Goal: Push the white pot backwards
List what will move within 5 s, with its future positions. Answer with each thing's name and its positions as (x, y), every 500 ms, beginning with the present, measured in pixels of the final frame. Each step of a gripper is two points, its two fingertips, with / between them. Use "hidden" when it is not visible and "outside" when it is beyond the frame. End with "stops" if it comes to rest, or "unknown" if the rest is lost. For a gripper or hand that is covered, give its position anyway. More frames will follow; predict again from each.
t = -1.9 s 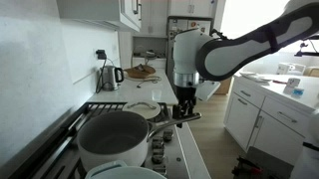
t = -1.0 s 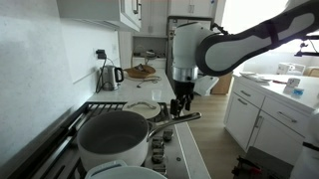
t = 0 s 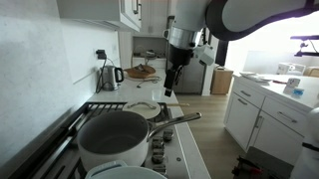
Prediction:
gripper: (174, 85)/(168, 95) (173, 85)/(173, 96) (171, 94)/(176, 106) (163, 104)/(168, 115) (158, 107)/(164, 120) (161, 108)/(168, 121) (164, 114)/(175, 127) (165, 123)/(177, 138) (160, 127)/(172, 143) (156, 125)/(168, 142) (157, 125)/(166, 139)

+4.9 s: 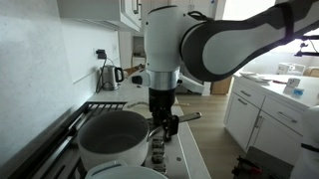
white saucepan: (116, 139) (116, 140) (116, 141) (113, 141) (110, 141) (104, 140) (97, 139) (92, 138) (90, 138) (85, 138) (83, 137)
gripper: (156, 125)/(167, 140) (157, 126)/(162, 133) (155, 124)/(163, 135) (156, 125)/(161, 132) (154, 123)/(158, 130) (145, 120)/(147, 127) (141, 120)/(142, 127) (137, 121)/(137, 128) (137, 121)/(137, 128) (131, 122)/(130, 129) (130, 122)/(129, 129)

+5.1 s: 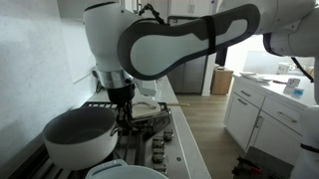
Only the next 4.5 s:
white saucepan: (83, 137) (82, 137) (81, 136) (81, 136) (78, 138) (69, 139) (66, 139) stops
gripper: (130, 122)/(129, 129) (129, 121)/(128, 128) (128, 119)/(126, 126) (128, 121)/(127, 128) (128, 124)/(126, 131) (118, 126)/(116, 134) (113, 120)/(108, 134) (111, 113)/(103, 132) (107, 102)/(97, 120) (107, 84)/(96, 99)

